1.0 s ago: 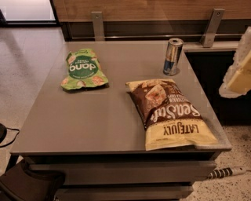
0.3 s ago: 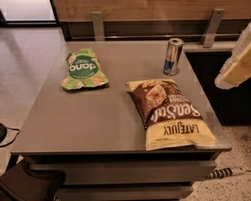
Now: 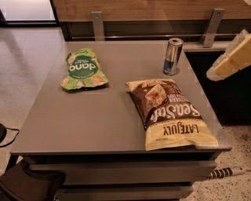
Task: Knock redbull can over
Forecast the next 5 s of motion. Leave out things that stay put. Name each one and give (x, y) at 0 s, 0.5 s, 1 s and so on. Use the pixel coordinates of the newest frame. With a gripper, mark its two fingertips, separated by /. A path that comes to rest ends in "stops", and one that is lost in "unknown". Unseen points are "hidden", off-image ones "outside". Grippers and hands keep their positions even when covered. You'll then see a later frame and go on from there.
robot gripper with yellow fingers: (209, 76)/(246, 2) (193, 59)/(235, 6) (184, 47)/(227, 9) (180, 47)/(222, 13) (179, 50)/(219, 22) (179, 53)/(216, 32) (177, 57)/(210, 42) (170, 62)/(201, 47) (165, 63)/(182, 51) (165, 60)/(173, 54) (165, 60)/(172, 53)

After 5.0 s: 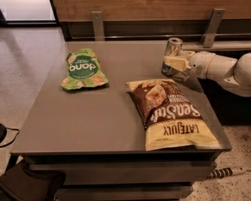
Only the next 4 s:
Red Bull can: (172, 57) (171, 53) (164, 43) (162, 46) (163, 54) (161, 63) (157, 67) stops
robot gripper with yellow fingers: (165, 60)/(172, 53) (164, 57)/(172, 50) (157, 47)/(164, 41) (156, 51)/(163, 44) (156, 59)/(163, 52) (155, 69)/(161, 61) (152, 73)/(158, 65) (150, 74)/(158, 64) (147, 77)/(160, 61)

